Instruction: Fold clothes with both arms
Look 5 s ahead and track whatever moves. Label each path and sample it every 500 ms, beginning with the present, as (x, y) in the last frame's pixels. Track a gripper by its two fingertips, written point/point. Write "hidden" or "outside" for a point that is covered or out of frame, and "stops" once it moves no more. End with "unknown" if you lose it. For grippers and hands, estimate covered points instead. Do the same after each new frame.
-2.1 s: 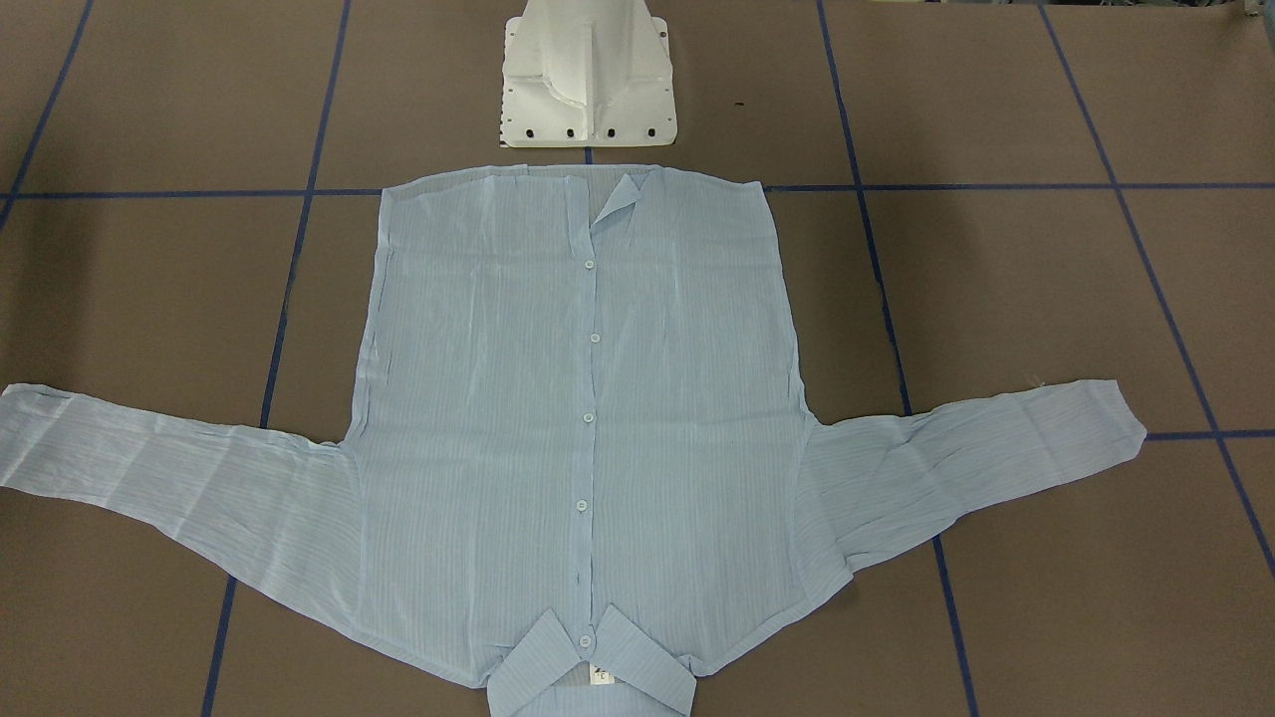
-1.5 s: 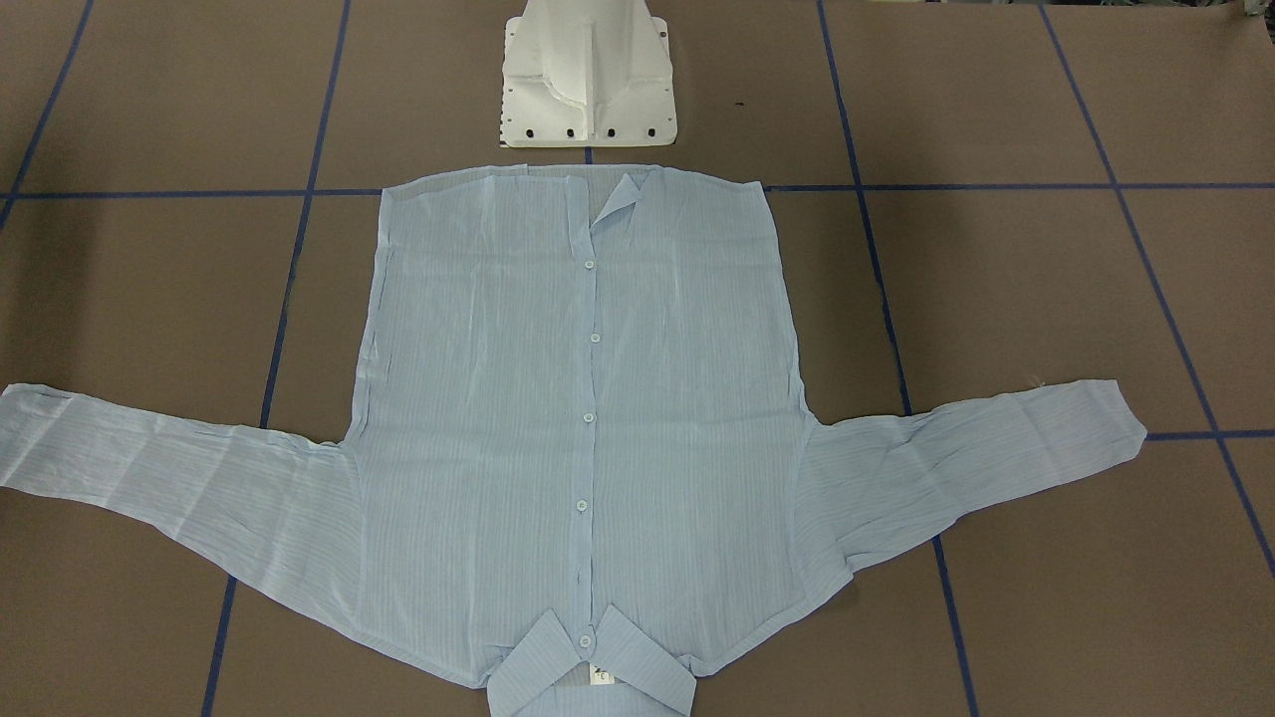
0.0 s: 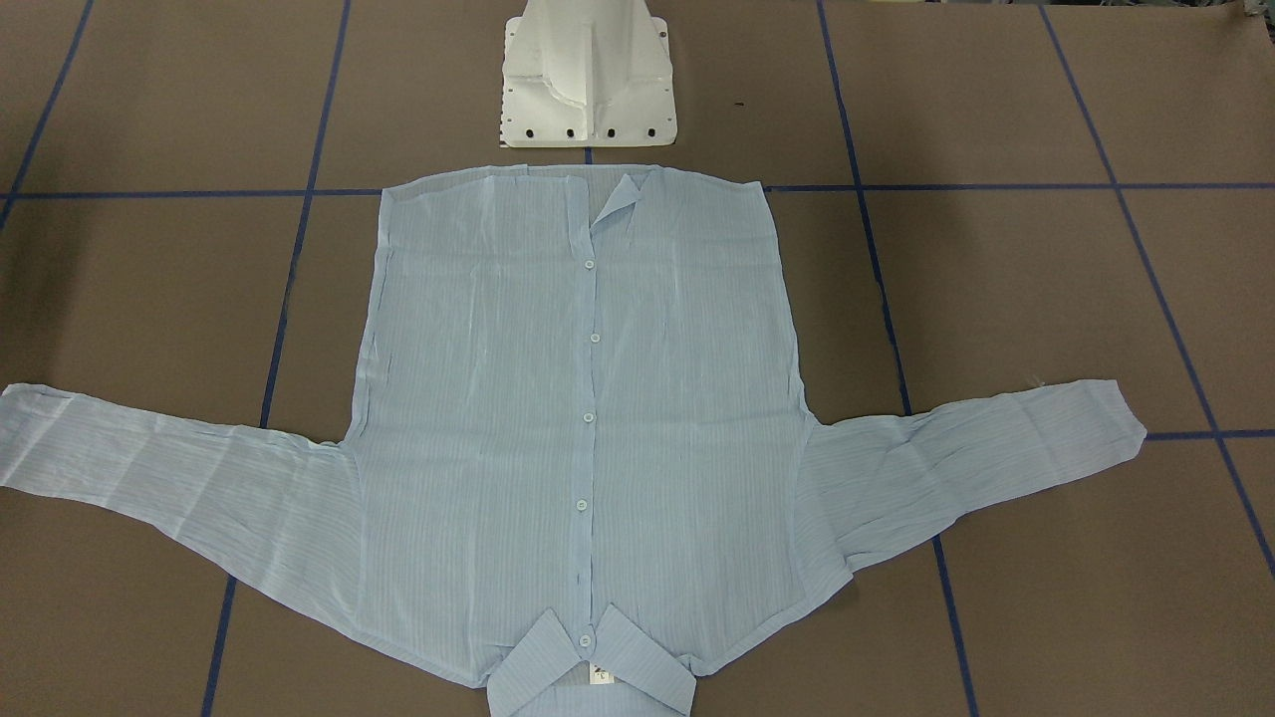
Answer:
light blue button-up shirt: (562, 442) (562, 442) (562, 442) (562, 442) (562, 442) (564, 442) (574, 442) (583, 442) (593, 442) (605, 442) (617, 442)
robot's left gripper: outside outside outside outside outside outside outside outside outside outside outside/(1251, 222)
robot's right gripper: outside outside outside outside (1, 457)/outside outside outside (79, 465)/(79, 465) (378, 472)/(378, 472) (617, 482)/(617, 482) (694, 474)/(669, 463)

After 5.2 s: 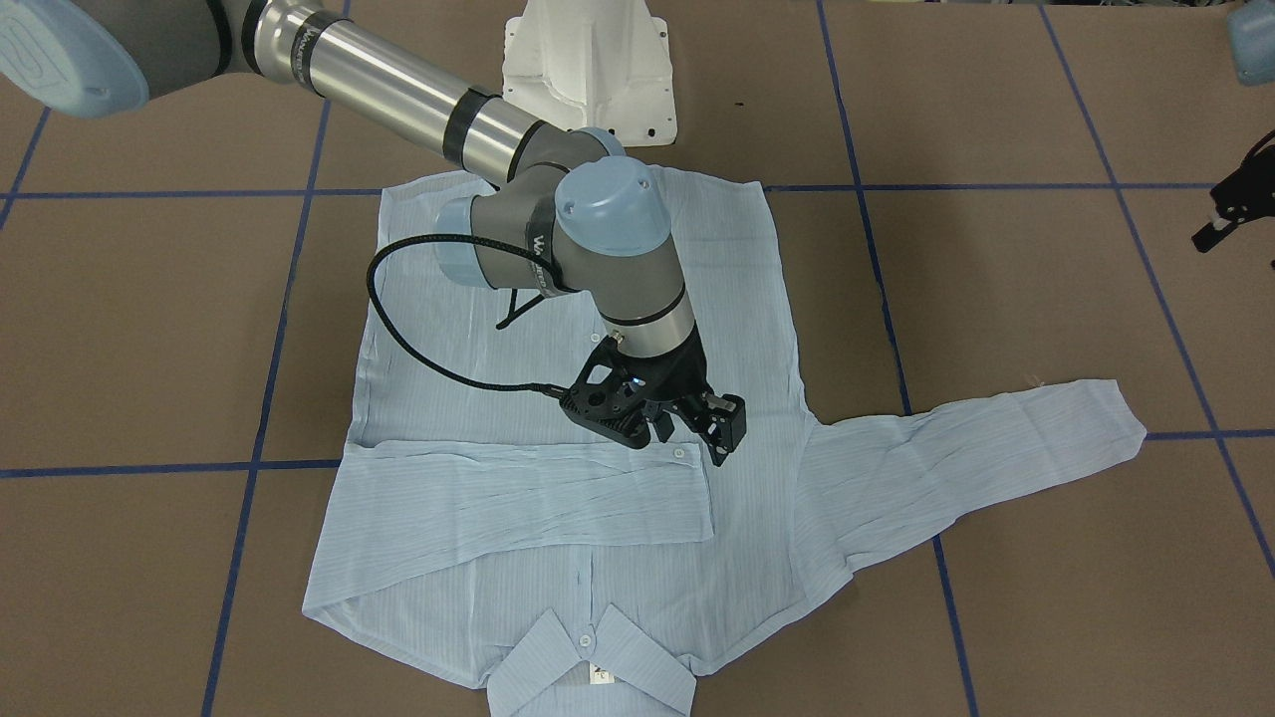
light blue button-up shirt: (622, 442) (622, 442) (622, 442) (622, 442) (622, 442) (622, 442) (622, 442) (622, 442) (614, 442) (604, 442) (594, 442)
robot's left gripper: (1273, 270)/(1199, 247) (1100, 335)/(1034, 319) (1135, 364)/(1068, 355) (1180, 386)/(1119, 383) (1178, 424)/(1117, 421) (1184, 438)/(1125, 437) (1171, 441)/(1115, 440) (1160, 439)/(1108, 437) (1140, 439)/(1123, 438) (1107, 444)/(1106, 443) (888, 426)/(887, 426)
robot's right gripper: (716, 461)/(668, 440) (564, 386)/(503, 357) (425, 389)/(363, 364) (411, 384)/(349, 360) (408, 387)/(346, 362) (405, 391)/(344, 365) (407, 389)/(346, 364) (407, 388)/(346, 363) (407, 388)/(346, 362) (405, 385)/(343, 361) (280, 397)/(209, 380)

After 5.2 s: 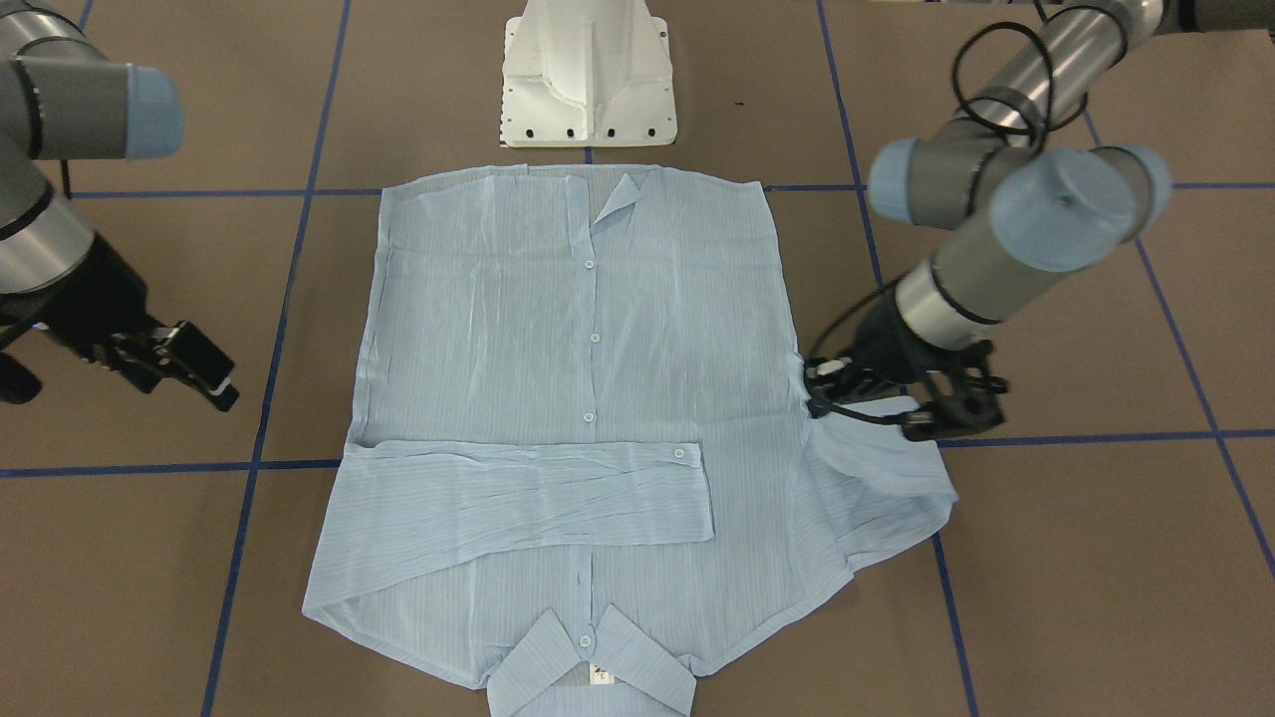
robot's left gripper: (762, 403)/(761, 403) (531, 407)/(530, 407) (443, 400)/(433, 400) (502, 328)/(429, 323) (619, 304)/(556, 298) (645, 299)/(583, 291) (648, 297)/(587, 290) (649, 298)/(587, 291) (669, 273)/(609, 265) (720, 198)/(664, 201) (769, 190)/(719, 200)
robot's right gripper: (205, 408)/(132, 392) (143, 411)/(71, 394) (158, 398)/(88, 383) (299, 356)/(241, 339) (379, 258)/(329, 241) (422, 215)/(378, 196) (409, 211)/(367, 192) (403, 210)/(379, 199) (394, 202)/(394, 202) stops

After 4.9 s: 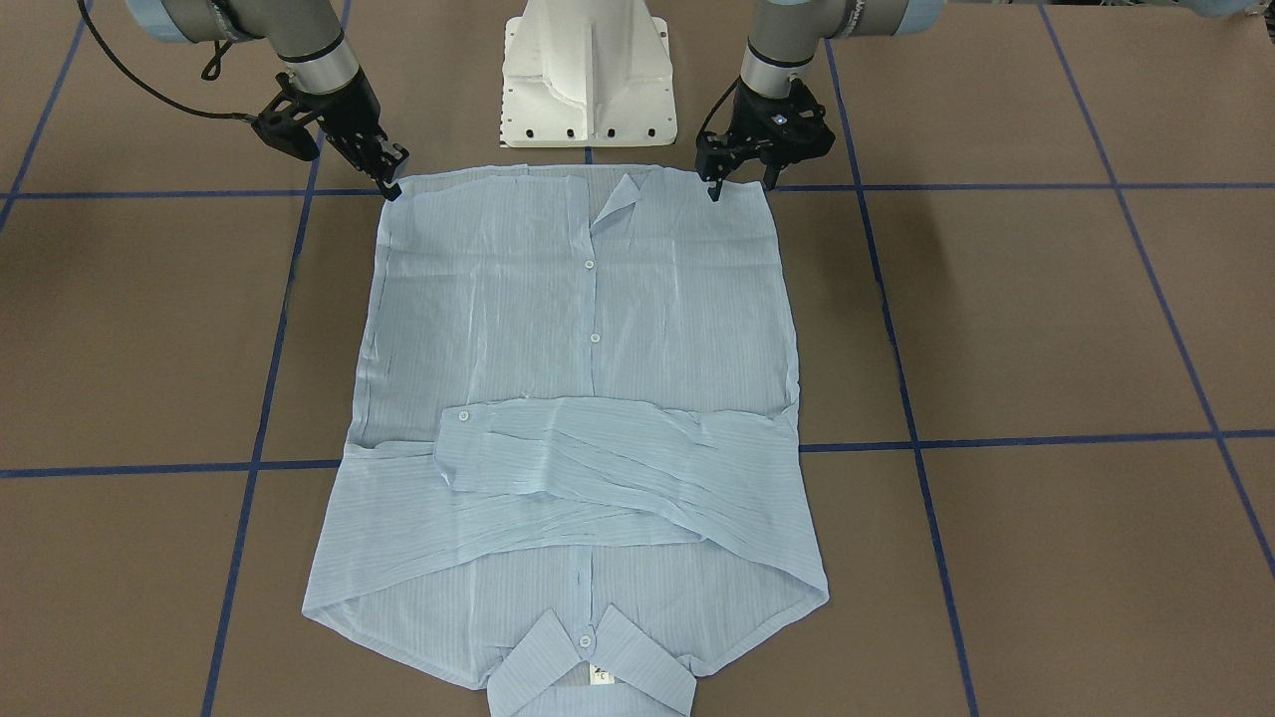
light blue button-up shirt: (572, 436) (572, 436) (572, 436) (572, 436) (572, 436) (569, 428) (564, 409) (563, 419) (565, 457) (567, 495) (566, 507)
robot's left gripper: (765, 190)/(714, 200) (778, 184)/(733, 196) (772, 181)/(734, 192) (761, 184)/(740, 191) (739, 176)/(739, 176) (727, 144)/(727, 144) (715, 89)/(715, 89) (759, 205)/(759, 205) (808, 381)/(808, 381) (817, 519)/(817, 519) (822, 568)/(821, 569)
robot's right gripper: (395, 198)/(395, 198) (398, 198)/(398, 198) (398, 199)/(398, 199) (398, 198)/(398, 198) (398, 199)/(398, 199) (393, 180)/(393, 180) (361, 136)/(361, 136) (341, 221)/(341, 221) (319, 401)/(319, 401) (314, 534)/(314, 534) (320, 584)/(320, 584)

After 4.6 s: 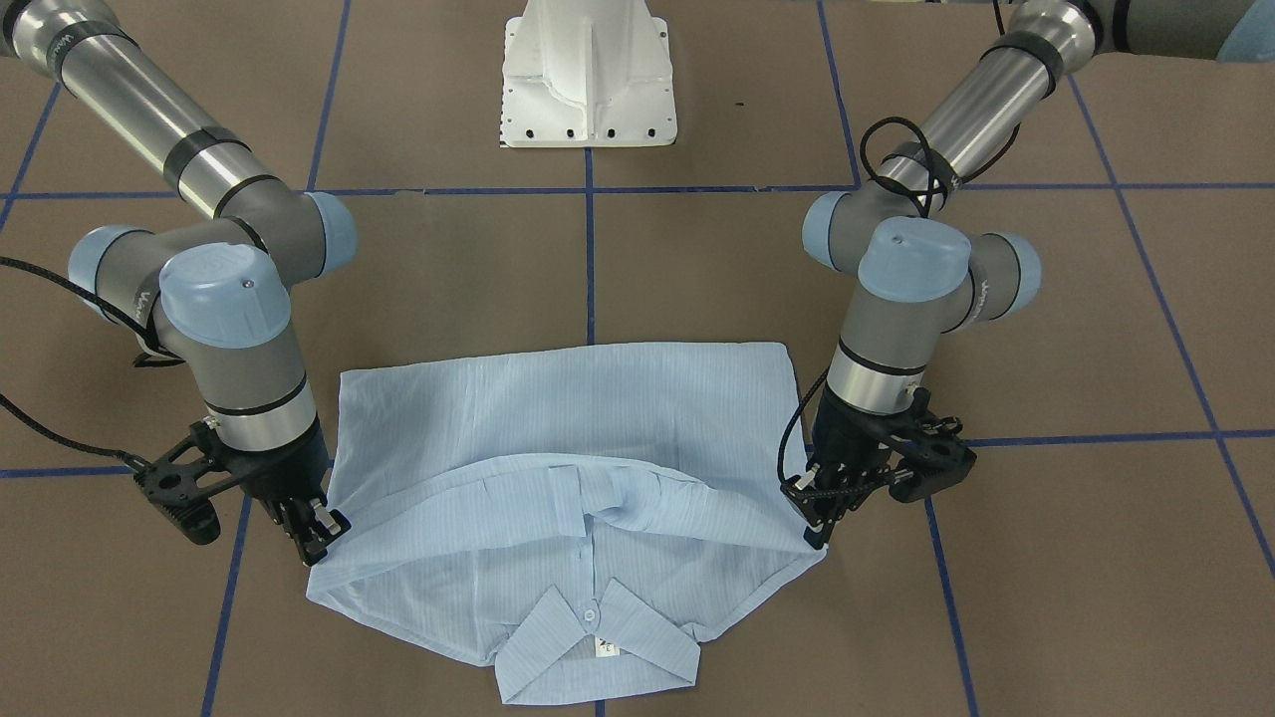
light blue button-up shirt: (568, 506) (566, 508) (566, 508) (566, 508) (566, 508) (566, 508) (566, 508) (552, 479) (505, 372) (500, 336) (495, 300)
robot's left gripper: (815, 543)/(815, 543) (825, 570)/(824, 571) (863, 565)/(811, 580) (871, 558)/(804, 575) (873, 557)/(807, 573) (873, 556)/(807, 573) (877, 553)/(812, 570) (864, 540)/(797, 553) (807, 429)/(747, 428) (770, 317)/(718, 314) (709, 270)/(662, 277)
robot's right gripper: (315, 557)/(315, 557) (318, 587)/(318, 587) (334, 588)/(307, 565) (338, 471)/(294, 436) (376, 416)/(334, 385) (377, 406)/(343, 382) (371, 387)/(363, 382) (358, 319)/(357, 319) (404, 131)/(403, 131) (440, 48)/(418, 37) (411, 158)/(370, 129)

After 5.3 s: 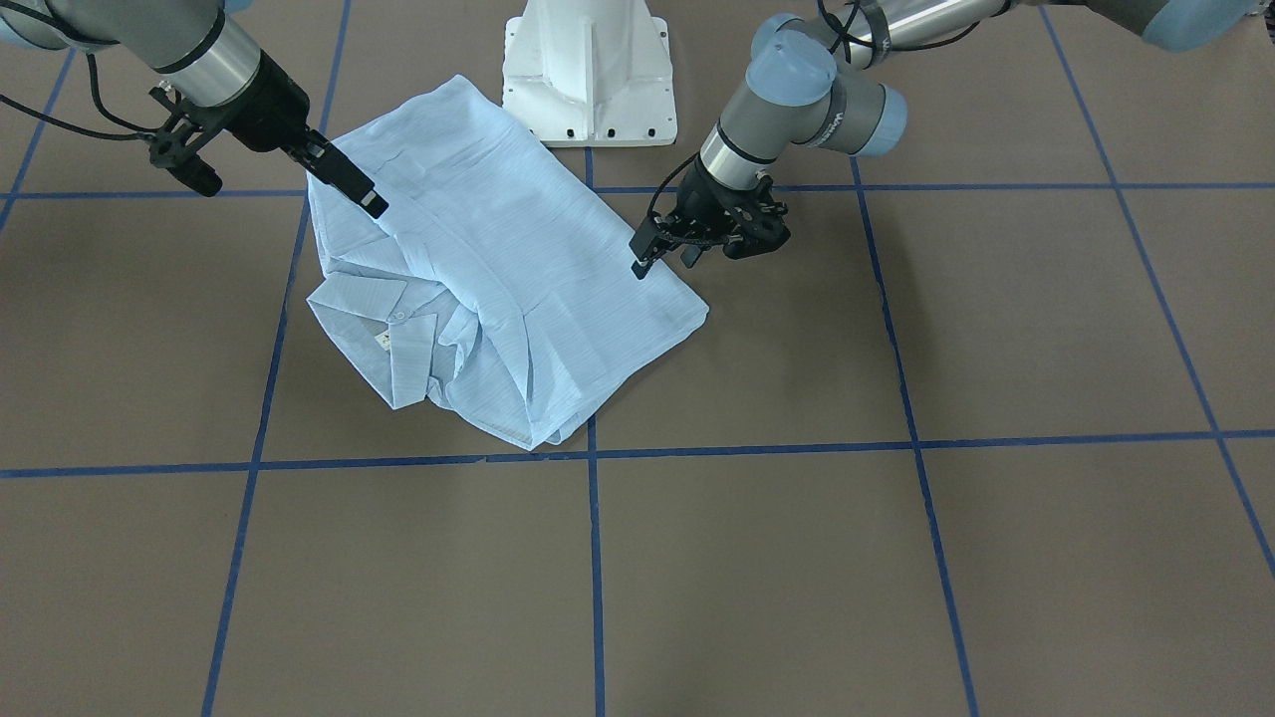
light blue button-up shirt: (492, 275) (503, 286) (515, 298) (533, 318) (583, 376) (632, 435) stops
robot's left gripper: (684, 267)/(638, 276) (679, 274)/(641, 283) (661, 288)/(660, 288) (706, 379)/(706, 379) (756, 554)/(756, 554) (806, 525)/(765, 530) (887, 408)/(827, 397) (912, 385)/(852, 370) (919, 383)/(860, 370) stops
robot's right gripper: (383, 211)/(343, 182) (383, 228)/(342, 198) (391, 238)/(350, 207) (390, 241)/(350, 211) (389, 245)/(349, 215) (438, 266)/(396, 240) (532, 261)/(471, 248) (555, 238)/(487, 246) (553, 244)/(488, 257) (576, 259)/(514, 273) (605, 263)/(545, 277)

